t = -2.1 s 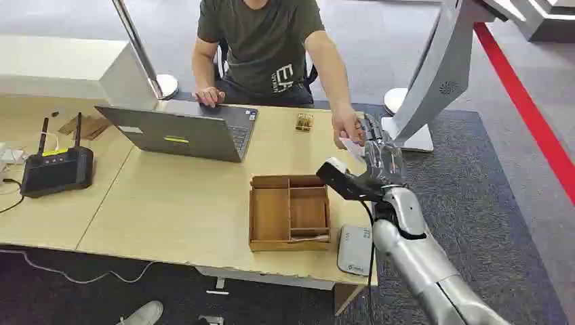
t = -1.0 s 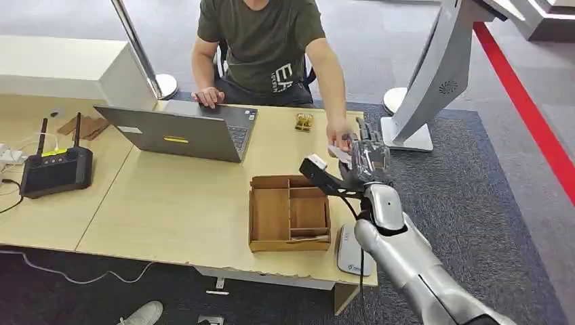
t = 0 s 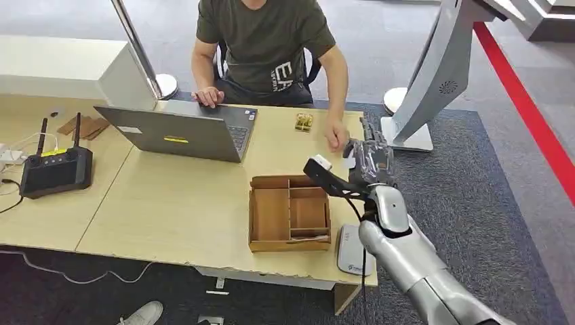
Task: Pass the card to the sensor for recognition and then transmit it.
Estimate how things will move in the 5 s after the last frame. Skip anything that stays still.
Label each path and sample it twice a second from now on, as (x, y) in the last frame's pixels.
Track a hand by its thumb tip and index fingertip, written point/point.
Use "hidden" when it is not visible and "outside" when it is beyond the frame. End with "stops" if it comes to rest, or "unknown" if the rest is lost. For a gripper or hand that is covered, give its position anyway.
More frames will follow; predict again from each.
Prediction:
white card: (353, 159) (369, 190) (373, 218) (370, 234) (364, 242) (357, 245) (353, 243) (357, 226) (349, 189) (332, 156) (334, 148)
robot hand: (350, 160)/(345, 154) (366, 190)/(360, 183) (371, 218)/(365, 211) (367, 234)/(362, 227) (362, 242)/(357, 236) (356, 246)/(351, 240) (353, 245)/(348, 238) (357, 228)/(351, 220) (348, 189)/(341, 180) (331, 158)/(323, 150) (333, 150)/(326, 143)
human hand on the right: (329, 141)/(335, 148) (325, 141)/(332, 148) (324, 143)/(331, 150) (324, 143)/(331, 150) (324, 143)/(331, 150) (324, 143)/(331, 150) (324, 143)/(331, 150) (324, 143)/(331, 150) (323, 141)/(330, 148) (315, 129)/(322, 138) (309, 121)/(316, 135)

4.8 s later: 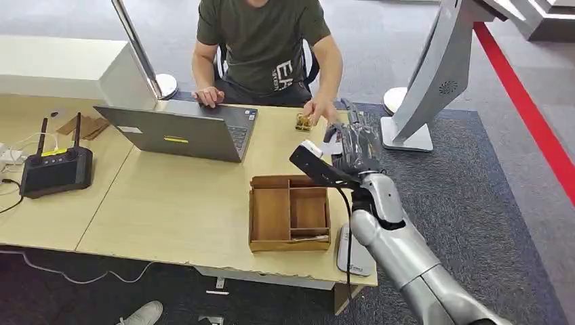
white card: (334, 145) (334, 151) (333, 151) (314, 119) (323, 116) (337, 123) (336, 122) hidden hidden hidden hidden
robot hand: (333, 148)/(326, 140) (333, 154)/(327, 146) (333, 157)/(326, 146) (328, 175)/(333, 125) (332, 211)/(353, 148) (332, 245)/(332, 178) (305, 279)/(293, 213) (287, 285)/(270, 223) (282, 284)/(265, 229) (284, 282)/(270, 229) (300, 265)/(291, 214)
human hand on the right: (305, 113)/(311, 125) (314, 134)/(324, 150) (317, 135)/(324, 149) (314, 113)/(321, 120) (322, 106)/(327, 110) (323, 105)/(333, 113) (326, 113)/(331, 126) (323, 121)/(328, 131) stops

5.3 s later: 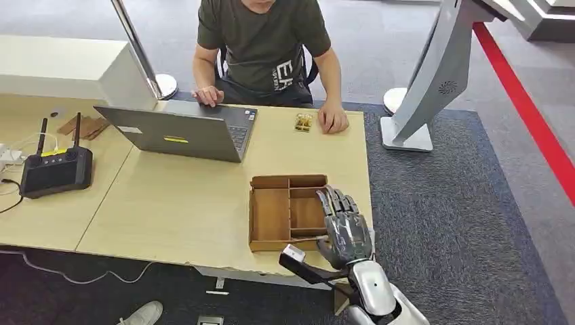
robot hand: (320, 242)/(319, 192) (323, 246)/(325, 195) (325, 247)/(328, 196) (323, 245)/(328, 192) (315, 247)/(318, 193) (305, 254)/(304, 200) (307, 252)/(305, 202) (307, 255)/(305, 204) (307, 252)/(304, 209) (307, 247)/(303, 213) (307, 243)/(303, 218)

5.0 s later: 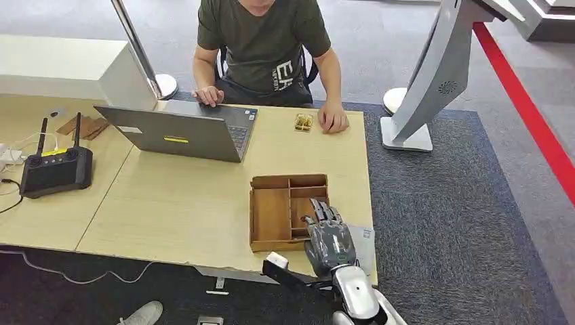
small clear packet: (310, 238) (307, 237) (305, 236) (305, 235) (309, 226) (322, 200) (302, 175) (282, 149) (278, 151) (274, 154) (269, 137)
robot hand: (307, 243)/(303, 218) (304, 241)/(302, 227) (303, 240)/(301, 228) (303, 238)/(301, 227) (308, 227)/(307, 216) (324, 201)/(320, 191) (305, 174)/(300, 165) (287, 147)/(279, 139) (283, 150)/(276, 142) (279, 154)/(273, 145) (268, 158)/(266, 127)
human hand on the right: (321, 123)/(326, 132) (321, 123)/(326, 132) (321, 123)/(326, 132) (321, 123)/(326, 132) (321, 123)/(326, 132) (317, 122)/(322, 130) (298, 119)/(303, 126) (279, 115)/(283, 122) (274, 125)/(278, 136) (269, 135)/(273, 151) (266, 125)/(270, 138)

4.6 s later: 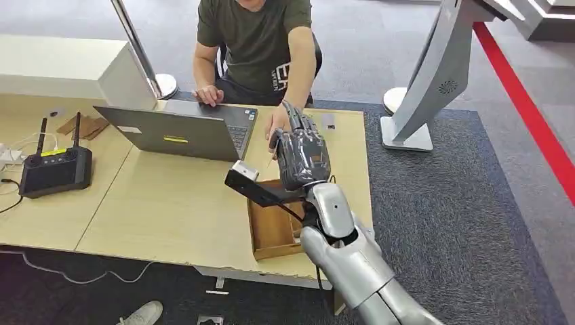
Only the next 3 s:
small clear packet: (273, 154) (268, 133) hidden (276, 115) (276, 114) (277, 115) hidden
robot hand: (279, 154)/(272, 145) (266, 159)/(265, 122) (295, 168)/(301, 102) (444, 192)/(467, 224) outside outside outside
human hand on the right: (268, 136)/(272, 154) (265, 122)/(270, 134) (307, 101)/(313, 108) (275, 105)/(281, 111) (274, 107)/(279, 110) (270, 101)/(278, 111) (264, 110)/(269, 128)

